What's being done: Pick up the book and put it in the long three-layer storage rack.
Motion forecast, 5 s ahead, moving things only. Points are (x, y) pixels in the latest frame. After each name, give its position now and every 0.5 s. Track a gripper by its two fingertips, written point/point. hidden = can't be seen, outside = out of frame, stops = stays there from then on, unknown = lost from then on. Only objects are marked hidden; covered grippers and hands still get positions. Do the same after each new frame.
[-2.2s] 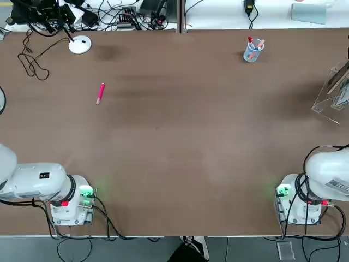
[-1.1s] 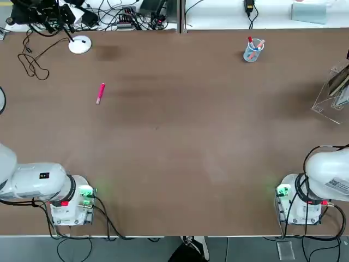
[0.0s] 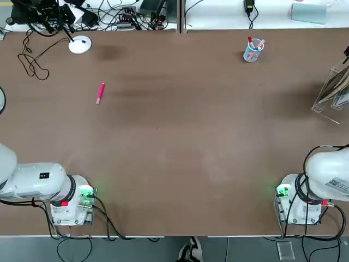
left gripper: (52, 32)/(74, 32) (52, 32)/(74, 32) (52, 32)/(74, 32) (51, 31)/(73, 31) (48, 30)/(70, 30) (45, 27)/(68, 28) (41, 26)/(64, 26) (38, 25)/(61, 25) stops
right gripper: (343, 64)/(348, 68) (345, 63)/(348, 66) (346, 62)/(348, 64) (344, 59)/(348, 61) (337, 56)/(348, 58) (328, 53)/(346, 54) (321, 49)/(340, 50) (312, 46)/(331, 45) (301, 41)/(321, 42) (290, 37)/(311, 38) (293, 33)/(315, 34)

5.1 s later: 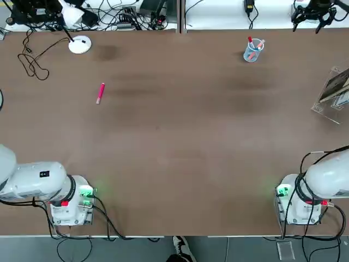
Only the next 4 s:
right gripper: (293, 32)/(316, 33) (299, 27)/(324, 28) (304, 26)/(328, 26) (308, 18)/(334, 16) (309, 16)/(335, 14) (307, 19)/(334, 16) (306, 22)/(332, 19) (305, 21)/(331, 18) (305, 19)/(331, 16)

